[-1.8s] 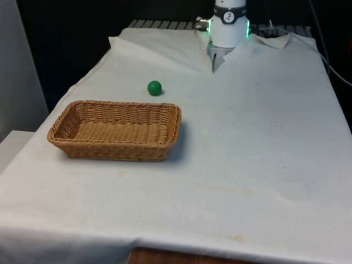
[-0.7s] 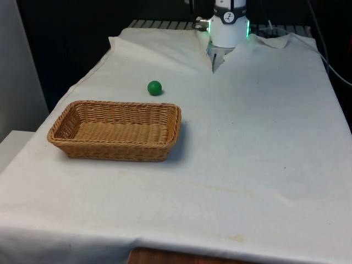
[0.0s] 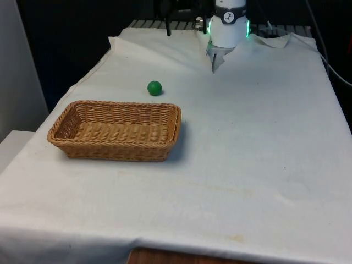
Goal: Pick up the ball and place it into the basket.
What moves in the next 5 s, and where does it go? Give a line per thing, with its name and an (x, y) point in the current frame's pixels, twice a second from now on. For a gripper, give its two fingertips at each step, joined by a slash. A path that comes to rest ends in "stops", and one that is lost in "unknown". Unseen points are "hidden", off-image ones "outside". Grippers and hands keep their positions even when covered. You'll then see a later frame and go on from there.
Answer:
gripper: (169, 35)/(205, 33) (159, 47)/(193, 46) (150, 58)/(182, 60) (147, 68)/(177, 72) (146, 75)/(176, 80) (145, 78)/(174, 83) (142, 80)/(172, 85) (140, 82)/(170, 88) (141, 83)/(170, 90) (143, 86)/(168, 91) (146, 88)/(164, 92)

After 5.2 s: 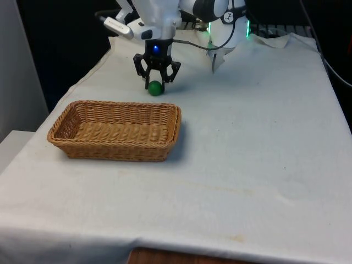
green ball: (155, 88) (152, 80) (149, 74) (147, 74) (144, 74) (144, 80) (143, 106) (146, 125) (148, 131) (149, 134) (148, 135)
gripper: (147, 89)/(163, 92) (144, 81)/(160, 84) (140, 76)/(158, 78) (137, 76)/(156, 78) (134, 77)/(154, 79) (133, 83)/(154, 85) (132, 108)/(154, 110) (135, 128)/(157, 130) (134, 131)/(159, 133) (133, 125)/(164, 127) (133, 111)/(168, 113)

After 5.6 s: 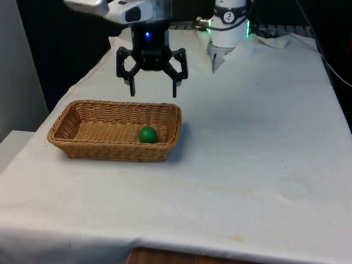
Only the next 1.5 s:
gripper: (133, 95)/(174, 97) (152, 82)/(195, 83) (172, 71)/(215, 71) (180, 69)/(222, 68)

